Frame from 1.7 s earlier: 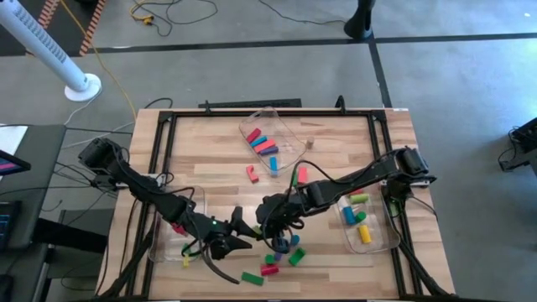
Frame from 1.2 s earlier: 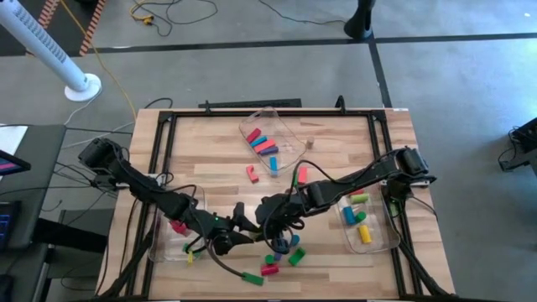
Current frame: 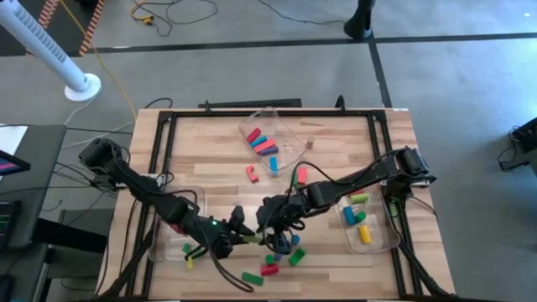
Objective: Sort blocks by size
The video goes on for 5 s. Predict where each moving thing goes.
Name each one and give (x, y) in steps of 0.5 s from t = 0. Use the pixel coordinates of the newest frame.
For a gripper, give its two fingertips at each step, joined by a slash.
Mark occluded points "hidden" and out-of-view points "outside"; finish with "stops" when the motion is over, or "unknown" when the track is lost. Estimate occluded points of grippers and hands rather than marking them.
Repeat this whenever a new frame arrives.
lime green arch block: (253, 239) (223, 228) (200, 221) (189, 217) (184, 216) (188, 219) (192, 219) stops
robot's left gripper: (254, 235)/(250, 241) (225, 222)/(221, 228) (196, 212)/(194, 220) (187, 213)/(186, 221) (183, 209)/(182, 217) (185, 216)/(184, 224) (190, 213)/(190, 221) (191, 211)/(190, 224) (195, 211)/(194, 224) (215, 237)/(210, 253) (222, 242)/(217, 257)
robot's right gripper: (261, 246)/(258, 233) (277, 249)/(276, 235) (279, 253)/(277, 239) (279, 254)/(278, 240) (284, 257)/(283, 243) (288, 261)/(287, 246) (288, 262)/(287, 247) (289, 261)/(288, 247) (290, 261)/(289, 247) (296, 269)/(293, 255) (303, 279)/(300, 264)

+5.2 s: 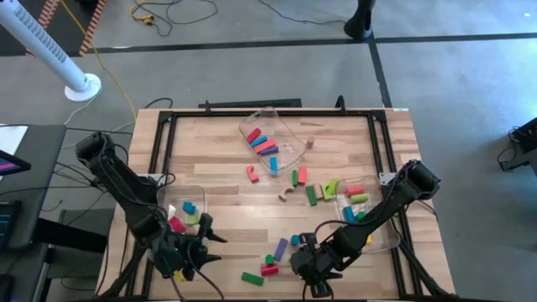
robot's left gripper: (227, 243)/(222, 257) (238, 236)/(234, 250) (240, 240)/(235, 254) (247, 244)/(242, 258) (249, 255)/(242, 268) (244, 266)/(236, 279) (245, 269)/(240, 282) (244, 271)/(239, 285) (248, 271)/(244, 285) (249, 274)/(247, 281) (247, 268)/(245, 273)
robot's right gripper: (303, 280)/(300, 264) (303, 279)/(300, 264) (303, 279)/(300, 264) (306, 281)/(303, 266) (308, 278)/(305, 263) (309, 280)/(307, 265) (311, 288)/(309, 272) stops

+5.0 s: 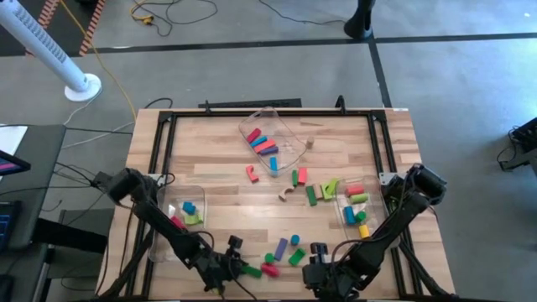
dark green rectangular block: (251, 271) (251, 238) (252, 207) (253, 185) (252, 174) (251, 172) (251, 173) (251, 174) (249, 177) stops
robot's left gripper: (247, 267)/(245, 272) (246, 233)/(245, 239) (249, 200)/(247, 206) (249, 180)/(247, 184) (249, 169)/(246, 173) (248, 170)/(245, 174) (248, 170)/(245, 175) (248, 170)/(245, 175) (247, 175)/(244, 179) stops
robot's right gripper: (307, 288)/(305, 272) (287, 268)/(284, 252) (274, 223)/(272, 211) (271, 187)/(269, 176) (262, 172)/(261, 161) (258, 169)/(257, 160) (256, 171)/(255, 167) (256, 177)/(253, 168) (254, 185)/(252, 176) stops

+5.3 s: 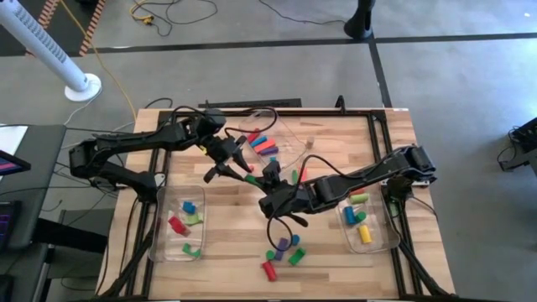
dark green rectangular block: (253, 181) (271, 163) hidden hidden hidden (280, 155) stops
robot's left gripper: (250, 173)/(244, 180) (246, 173)/(241, 181) (243, 189)/(238, 197) (245, 197)/(240, 205) (247, 197)/(242, 206) (247, 198)/(242, 206) (248, 197)/(243, 206) (248, 194)/(244, 203) (247, 195)/(243, 204) (248, 190)/(245, 199) (249, 182)/(247, 192)
robot's right gripper: (258, 184)/(256, 179) (273, 165)/(272, 160) (279, 145)/(279, 140) (282, 144)/(283, 139) (279, 152)/(279, 147) (279, 153)/(280, 146) (277, 153)/(278, 144) (276, 150)/(278, 140) (282, 175)/(281, 163) (298, 220)/(295, 207) (306, 239)/(303, 226)

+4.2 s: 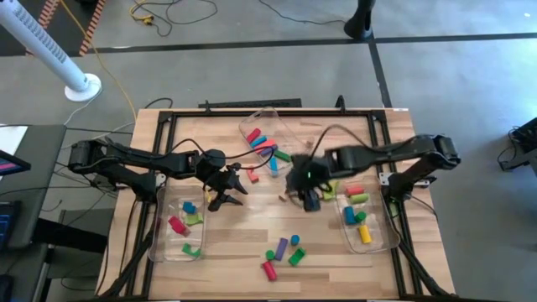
robot's left gripper: (247, 195)/(242, 204) (248, 186)/(246, 195) (248, 182)/(247, 191) (248, 176)/(247, 185) (252, 175)/(250, 184) (264, 179)/(262, 188) (269, 201)/(265, 209) (263, 227)/(256, 235) (265, 240)/(258, 249) (268, 246)/(263, 255) (272, 249)/(267, 259)
robot's right gripper: (289, 197)/(286, 185) (303, 233)/(299, 220) (307, 241)/(305, 227) (308, 243)/(307, 229) (306, 238)/(305, 224) (305, 238)/(304, 225) (304, 238)/(304, 225) (304, 239)/(304, 226) (305, 251)/(305, 238) (302, 262)/(302, 248) (304, 265)/(304, 251)

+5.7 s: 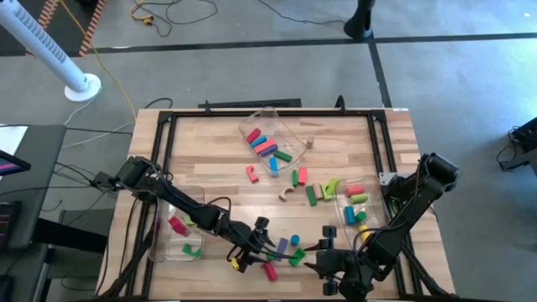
short green cylinder block: (270, 255) (270, 255) (270, 255) (271, 254) (272, 251) (272, 241) (275, 231) (277, 227) stops
robot's left gripper: (275, 249)/(268, 262) (279, 250)/(274, 263) (278, 250)/(272, 263) (276, 253)/(273, 260) (277, 250)/(274, 257) (277, 241)/(273, 248) (281, 228)/(277, 235) stops
robot's right gripper: (304, 264)/(304, 249) (304, 264)/(304, 249) (305, 265)/(305, 250) (305, 265)/(305, 250) (305, 265)/(305, 250) (298, 254)/(299, 240) (286, 238)/(287, 224) (283, 230)/(284, 217) stops

